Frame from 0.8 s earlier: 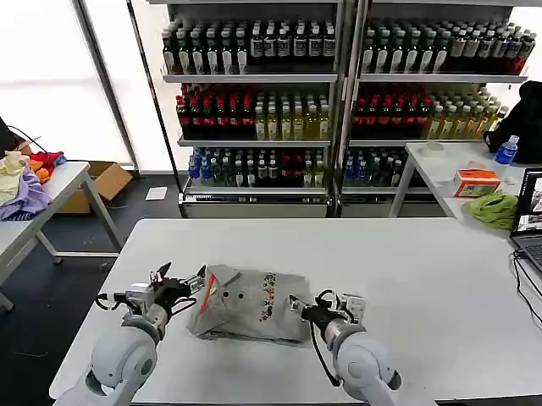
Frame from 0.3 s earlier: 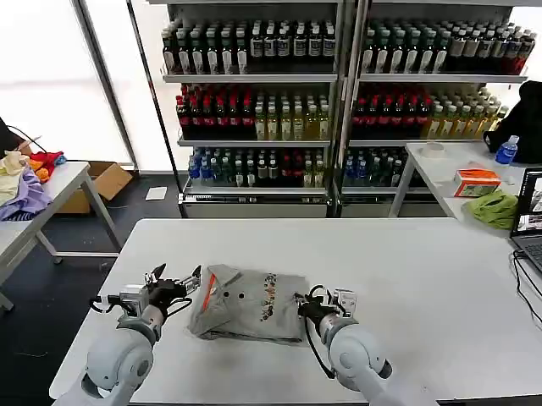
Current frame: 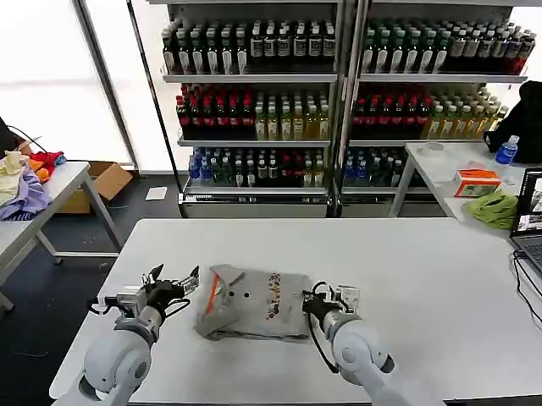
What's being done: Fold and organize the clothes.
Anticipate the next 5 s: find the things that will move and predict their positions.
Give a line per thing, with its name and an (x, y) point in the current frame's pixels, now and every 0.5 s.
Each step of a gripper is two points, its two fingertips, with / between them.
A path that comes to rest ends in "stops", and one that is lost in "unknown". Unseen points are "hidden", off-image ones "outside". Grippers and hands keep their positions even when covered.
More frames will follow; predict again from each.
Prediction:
folded gray polo shirt: (255, 304) (283, 295) (309, 289) stops
robot's left gripper: (168, 264)/(197, 265) (167, 264)/(197, 265) (171, 266)/(200, 266) (175, 269)/(204, 270) (175, 275)/(204, 276) (173, 280)/(203, 281) (173, 281)/(202, 282) (164, 279)/(195, 278) (152, 285)/(184, 281) (155, 295)/(188, 291) (159, 301)/(191, 298)
robot's right gripper: (305, 291)/(305, 291) (329, 276)/(329, 276) (347, 270)/(372, 270) (347, 276)/(375, 271) (331, 295)/(359, 287) (330, 307)/(357, 301) (335, 314)/(363, 309) (342, 283)/(372, 278) (330, 243)/(359, 237) (301, 256)/(327, 246) (289, 270)/(313, 259)

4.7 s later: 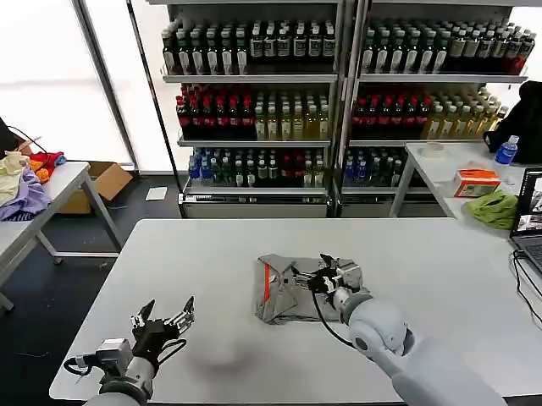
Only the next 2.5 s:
robot's left gripper: (157, 298)/(189, 294) (157, 301)/(189, 298) (151, 297)/(184, 294) (143, 282)/(176, 279) (137, 269)/(171, 266) (139, 264)/(173, 261)
robot's right gripper: (296, 263)/(321, 253) (286, 273)/(310, 263) (285, 279)/(309, 270) (322, 237)/(350, 229) (399, 232)/(433, 232) (428, 240)/(466, 242)

